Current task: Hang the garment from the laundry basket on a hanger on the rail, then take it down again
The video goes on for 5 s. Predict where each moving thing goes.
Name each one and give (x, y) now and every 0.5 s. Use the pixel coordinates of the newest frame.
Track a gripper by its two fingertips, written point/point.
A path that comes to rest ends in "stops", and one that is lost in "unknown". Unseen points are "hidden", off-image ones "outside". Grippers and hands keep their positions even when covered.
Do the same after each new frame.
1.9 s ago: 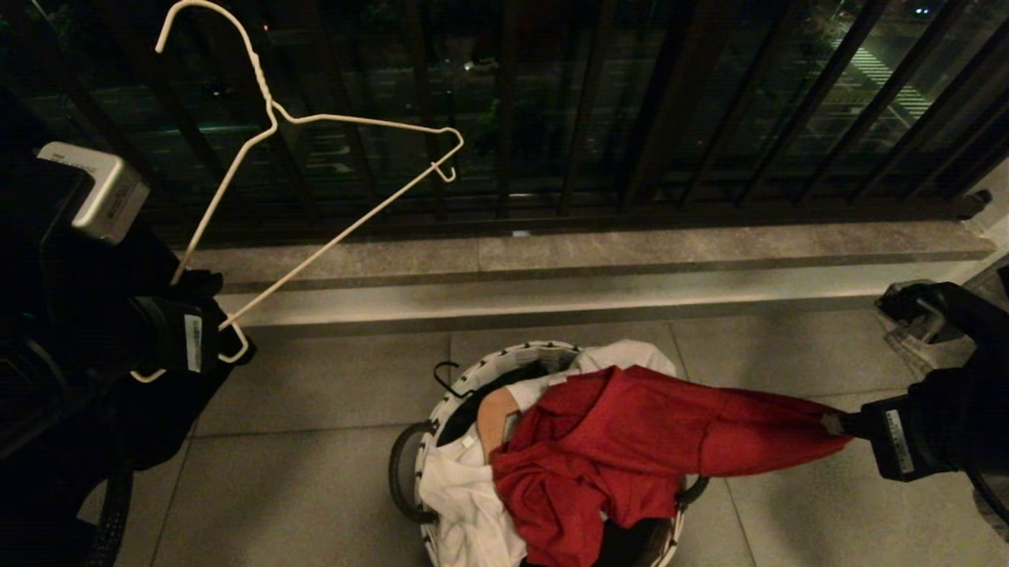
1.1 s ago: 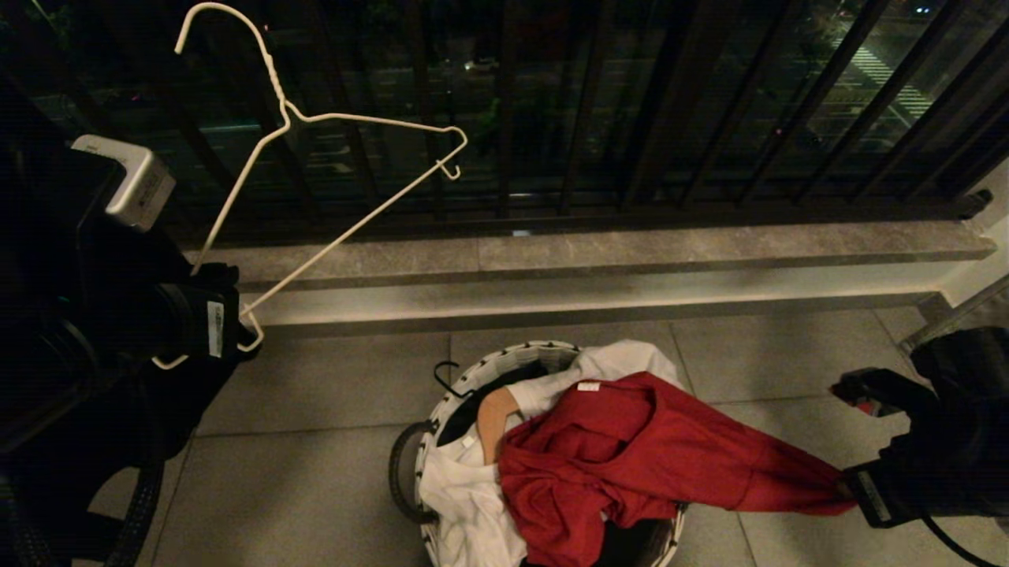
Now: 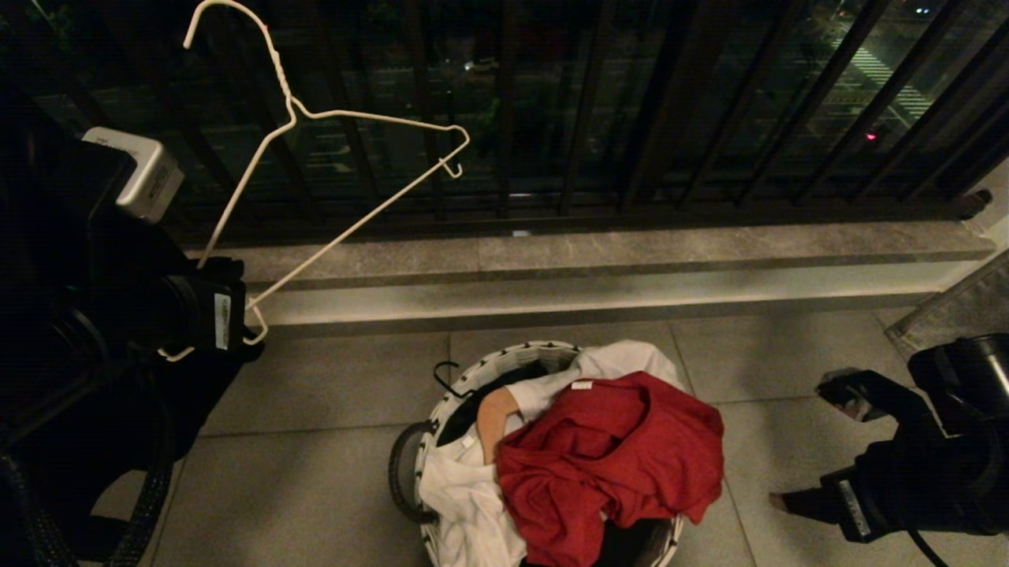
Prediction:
white wire hanger: (300, 184) (305, 176) (315, 171) (326, 167) (323, 165) (320, 162) (313, 154) (312, 152) (305, 147) (301, 141) (303, 163)
robot's left gripper: (239, 258)/(247, 260) (247, 254)/(255, 255) (252, 247)/(260, 249) (269, 242)/(277, 244) (275, 245)/(283, 247) (269, 243)/(277, 245) (260, 238)/(268, 239) (263, 238)/(271, 239) (260, 236)/(268, 237) (250, 229)/(258, 230) (257, 236)/(265, 238)
robot's right gripper: (790, 505)/(838, 488) (760, 417)/(762, 417) (709, 402)/(710, 402) (653, 401)/(699, 390) (639, 401)/(703, 381) (661, 412)/(730, 380) (673, 409)/(743, 370) (658, 417)/(723, 377) (666, 421)/(727, 381) (704, 393)/(706, 393) (709, 375)/(710, 375)

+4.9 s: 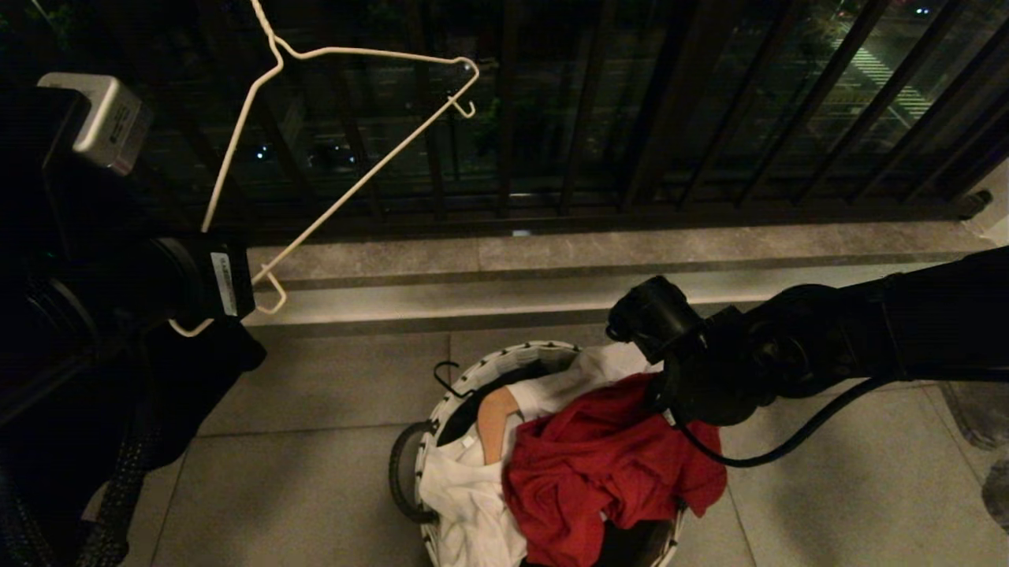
white wire hanger: (300, 137) (310, 233) (302, 323) (297, 358) (314, 399) (341, 429) (348, 422) (374, 397) (385, 346) (399, 314) (412, 323)
red T-shirt: (612, 460) (612, 451) (614, 439) (612, 428) (608, 422) (604, 419) (601, 419) (601, 417) (597, 416) stops
robot's left gripper: (249, 227)/(258, 228) (251, 313)/(259, 315) (204, 445)/(212, 449) (174, 494)/(181, 501) (187, 541)/(193, 548) (212, 559)/outside (217, 545)/(222, 553) (235, 514)/(241, 523) (250, 469)/(256, 478) (250, 412)/(257, 420) (263, 418)/(270, 426)
robot's right gripper: (709, 382)/(710, 381) (709, 353)/(711, 353) (701, 325)/(703, 324) (690, 291)/(692, 290) (674, 264)/(676, 263) (662, 256)/(664, 255) (641, 263)/(643, 262) (636, 259)/(638, 257) (632, 262)/(634, 260) (630, 259)/(632, 258) (617, 254)/(619, 252)

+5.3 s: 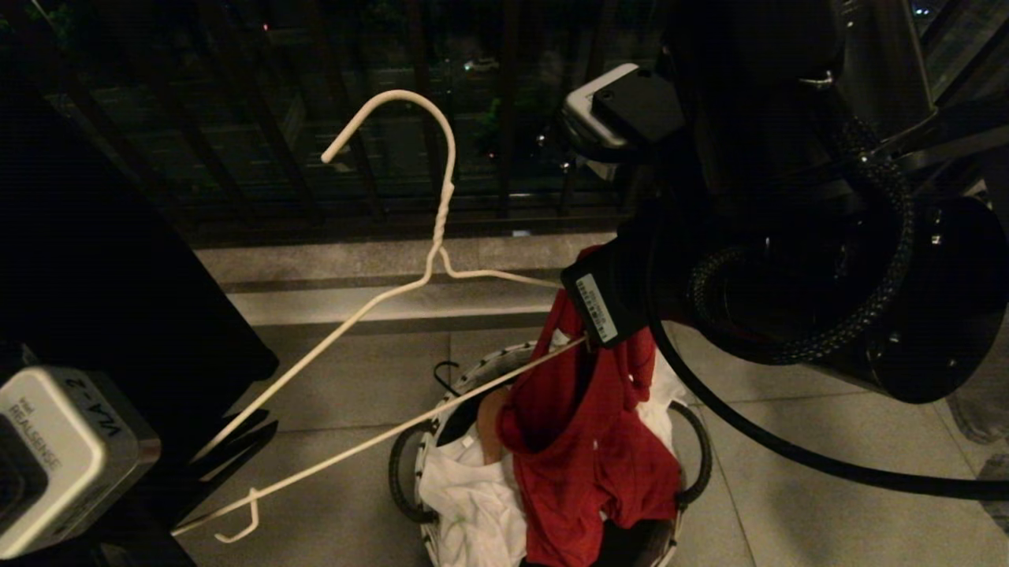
white wire hanger: (419, 334) (429, 343) (437, 346) (448, 342) (463, 339) (475, 340) (490, 316) (511, 293) (517, 280) (514, 268) (515, 265)
red T-shirt: (590, 414) (587, 408) (585, 402) (582, 395) (579, 388) (579, 381) (583, 365) (587, 342) (586, 334) stops
robot's left gripper: (274, 415)/(281, 423) (291, 427)/(298, 435) (308, 425)/(315, 432) (328, 436)/(335, 443) (357, 416)/(365, 421) (371, 437)/(378, 443) (402, 401)/(409, 406) (439, 389)/(446, 393) (448, 383)/(455, 386) (452, 378)/(460, 382) (451, 370)/(459, 373)
robot's right gripper: (605, 258)/(607, 257) (602, 240)/(604, 239) (588, 226)/(590, 225) (577, 210)/(579, 209) (563, 192)/(565, 191) (559, 172)/(561, 170) (568, 146)/(571, 144) (577, 96)/(580, 95) (562, 113)/(564, 112) (547, 117)/(550, 116) (549, 115)/(552, 114)

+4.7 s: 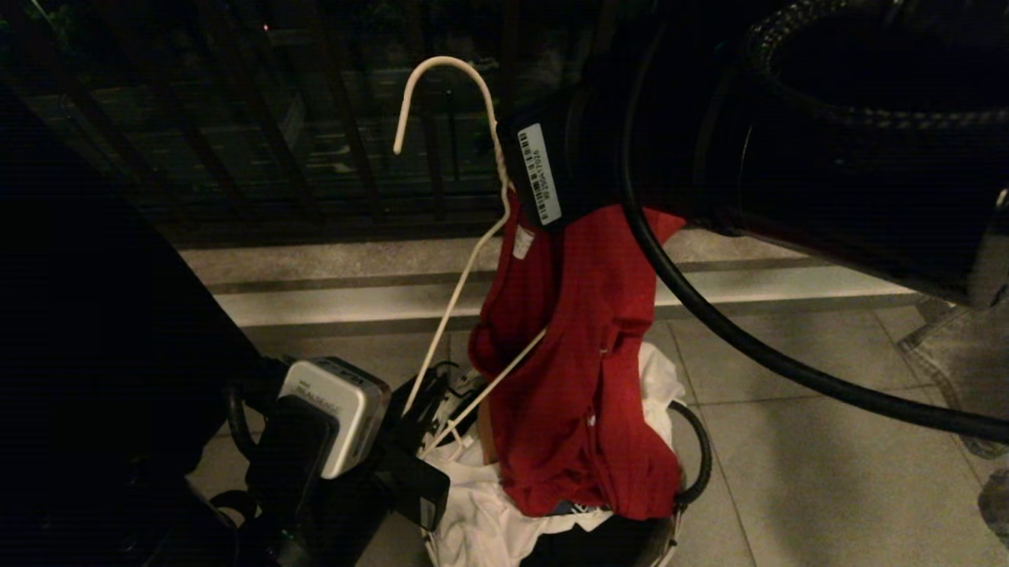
white wire hanger: (512, 261) (517, 269) (515, 255) (510, 232) (500, 209) (485, 194) (475, 186) (468, 173) (468, 171) stops
red T-shirt: (577, 334) (578, 333) (580, 320) (576, 305) (568, 293) (552, 284) (542, 275) (529, 259) (528, 257) (526, 254) (523, 250)
robot's left gripper: (451, 372)/(458, 376) (458, 376)/(465, 379) (463, 370)/(471, 374) (458, 353)/(466, 357) (454, 340)/(463, 343) (449, 325)/(458, 328) (448, 326)/(457, 329) (451, 321)/(460, 325) (450, 321)/(459, 325) (448, 317)/(458, 320) (445, 312)/(455, 315)
robot's right gripper: (540, 121)/(543, 119) (551, 113)/(554, 112) (539, 75)/(542, 74) (542, 50)/(545, 49) (527, 34)/(530, 33) (476, 37)/(480, 36) (430, 5)/(435, 4) (406, 27)/(411, 25) (407, 33)/(411, 32) (371, 55)/(443, 30) (328, 120)/(487, 53)

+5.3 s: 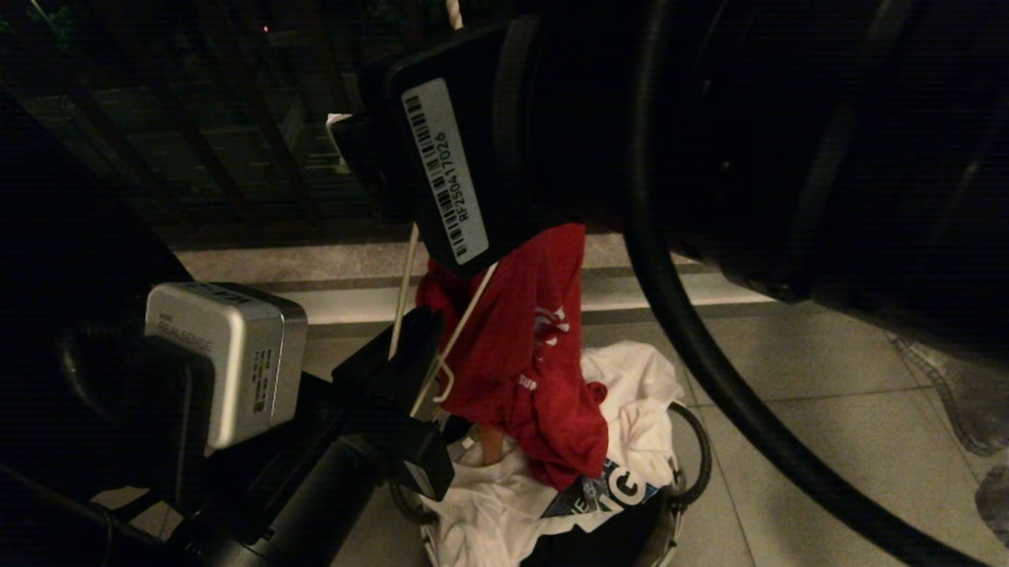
white wire hanger: (467, 162) (467, 160) (467, 154) (464, 141) (465, 131) (467, 126) (474, 126) (471, 129) (484, 152) (500, 177) (518, 204)
red T-shirt: (522, 247) (522, 243) (521, 238) (520, 230) (523, 223) (524, 219) (528, 217) (529, 219) (534, 226) (540, 235) (549, 249)
robot's left gripper: (444, 308)/(453, 312) (443, 304)/(452, 307) (440, 301)/(450, 304) (439, 294)/(450, 297) (441, 294)/(451, 297) (444, 296)/(455, 300) (456, 313)/(467, 318) (462, 335)/(473, 340) (468, 370)/(479, 376) (479, 400)/(490, 409) (489, 446)/(499, 457)
robot's right gripper: (328, 123)/(510, 47) (429, 132)/(611, 47) (569, 153)/(689, 84) (662, 123)/(665, 121) (685, 119)/(688, 117) (710, 94)/(713, 92) (722, 89)/(725, 87) (740, 99)/(742, 97) (769, 103)/(772, 101) (779, 110)/(781, 109) (796, 107)/(797, 106)

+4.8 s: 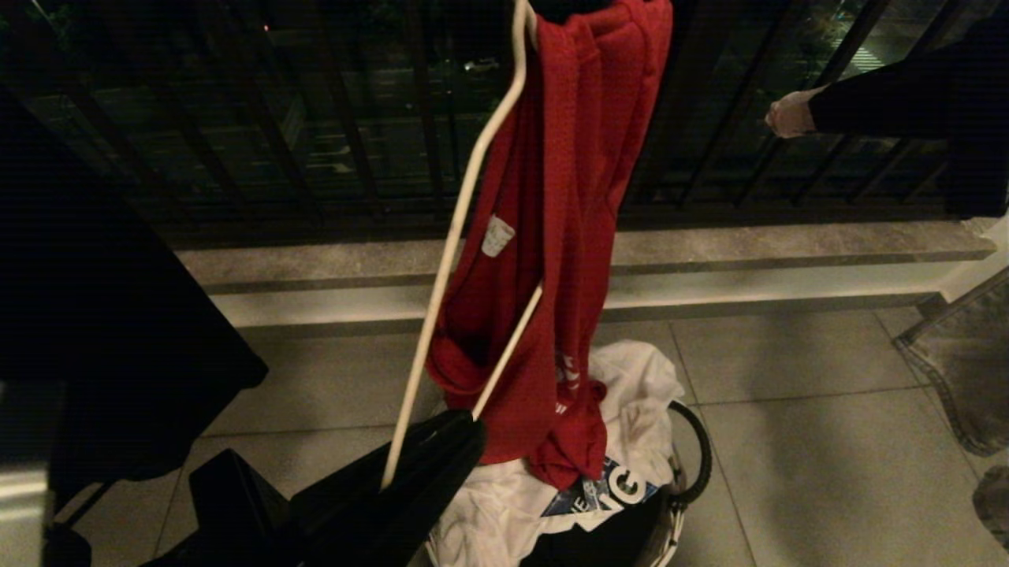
white wire hanger: (514, 197) (524, 215) (536, 230) (547, 242) (561, 270) (564, 280) (577, 299) (580, 305) (601, 327) (624, 343) (642, 352)
red T-shirt: (547, 244) (551, 256) (557, 265) (563, 273) (569, 290) (572, 295) (582, 306) (586, 307) (599, 316) (612, 322) (620, 331)
robot's left gripper: (485, 426)/(496, 436) (486, 449)/(497, 459) (497, 468)/(508, 480) (503, 484)/(515, 497) (502, 528)/(513, 544) (502, 547)/(512, 563) outside outside outside outside outside
robot's right gripper: (791, 112)/(793, 111) (793, 129)/(794, 127) (794, 113)/(796, 111) (799, 99)/(801, 98) (796, 100)/(797, 97) (833, 155)/(850, 117) (801, 218)/(820, 113) (804, 248)/(809, 102) (799, 256)/(803, 93) (805, 272)/(801, 97) (816, 299)/(798, 113)

